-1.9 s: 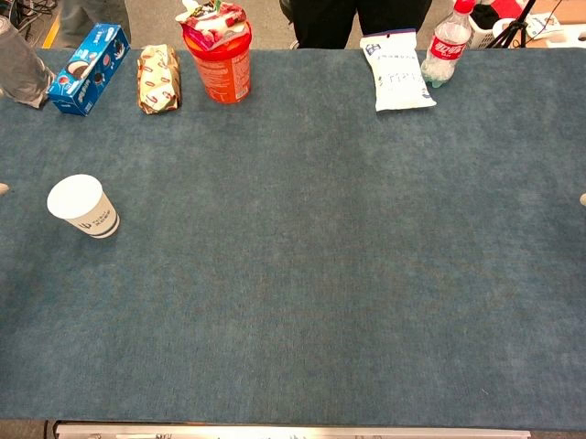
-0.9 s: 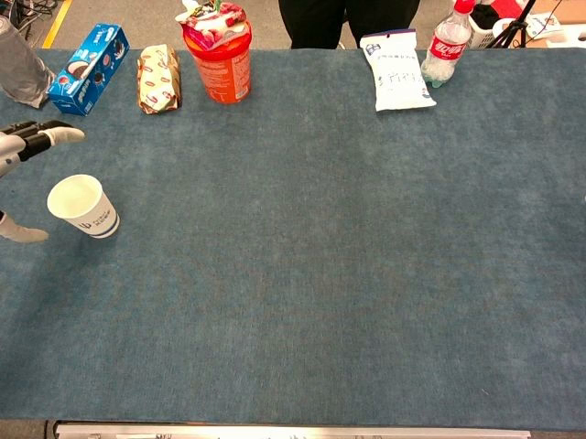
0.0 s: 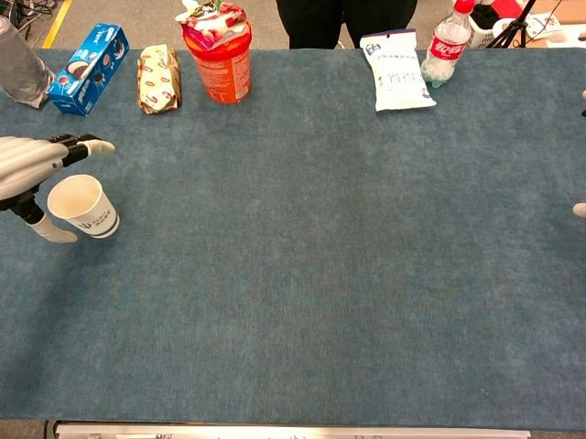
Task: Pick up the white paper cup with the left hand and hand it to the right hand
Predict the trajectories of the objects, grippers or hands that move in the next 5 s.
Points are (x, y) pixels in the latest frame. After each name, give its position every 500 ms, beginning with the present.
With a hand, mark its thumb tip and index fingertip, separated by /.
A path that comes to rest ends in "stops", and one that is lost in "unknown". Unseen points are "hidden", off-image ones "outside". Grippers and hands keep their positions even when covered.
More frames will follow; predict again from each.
white paper cup: (85, 207) (87, 207) (87, 207) (86, 208) (86, 210) (84, 212) (82, 213) (80, 214) (80, 213) (88, 204) (113, 189)
left robot hand: (76, 238)/(114, 148) (92, 238)/(129, 151) (85, 241)/(123, 158) (86, 240)/(118, 171) (87, 238)/(115, 181) (90, 235)/(114, 185) (91, 232)/(110, 188) (90, 232)/(104, 193) (92, 229)/(102, 192) (100, 220)/(110, 182) (123, 206)/(136, 165)
right robot hand: (574, 209)/(582, 94) (571, 213)/(579, 101) (568, 219)/(574, 107) (566, 220)/(572, 109) (565, 221)/(570, 111) (563, 223)/(567, 114) (562, 224)/(564, 118) (561, 224)/(561, 122) (559, 225)/(560, 123) (553, 221)/(553, 119) (508, 207)/(509, 101)

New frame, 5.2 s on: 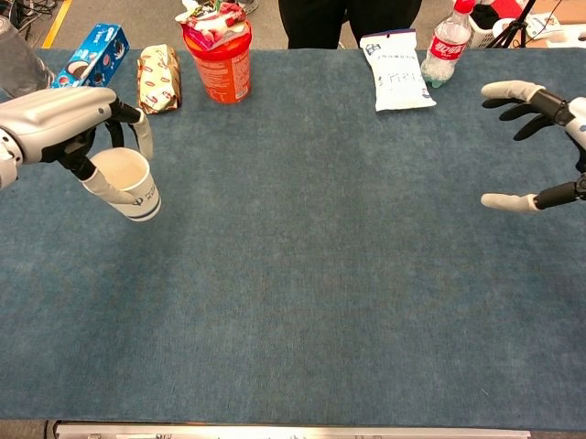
white paper cup: (125, 184) (167, 172) (190, 159) (222, 151) (252, 155) (272, 161) (283, 168) (293, 174) (302, 178) (306, 183) (308, 185)
left robot hand: (135, 200)/(149, 158) (177, 188)/(191, 146) (201, 173)/(216, 130) (233, 165)/(250, 121) (264, 168)/(282, 123) (283, 176)/(302, 130) (294, 184)/(314, 138) (304, 190)/(325, 144) (313, 195)/(335, 149) (318, 203)/(341, 156) (321, 209)/(346, 159)
right robot hand: (482, 199)/(483, 91) (418, 205)/(414, 97) (382, 213)/(389, 99) (352, 213)/(366, 106) (321, 213)/(341, 112) (296, 228)/(310, 127) (282, 234)/(291, 137) (272, 234)/(282, 147) (271, 237)/(283, 162) (272, 237)/(284, 179) (273, 240)/(288, 196)

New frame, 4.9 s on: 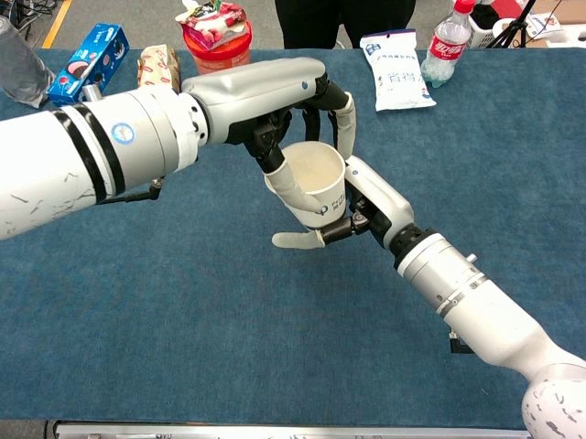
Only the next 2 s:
white paper cup: (309, 185) (308, 185) (310, 185) (313, 182) (320, 175)
left robot hand: (321, 209)/(344, 160) (320, 210)/(353, 153) (311, 216)/(371, 120) (296, 202)/(355, 85) (250, 186)/(304, 73)
right robot hand: (273, 240)/(287, 195) (274, 241)/(289, 199) (274, 240)/(290, 202) (275, 238)/(292, 202) (281, 231)/(296, 196)

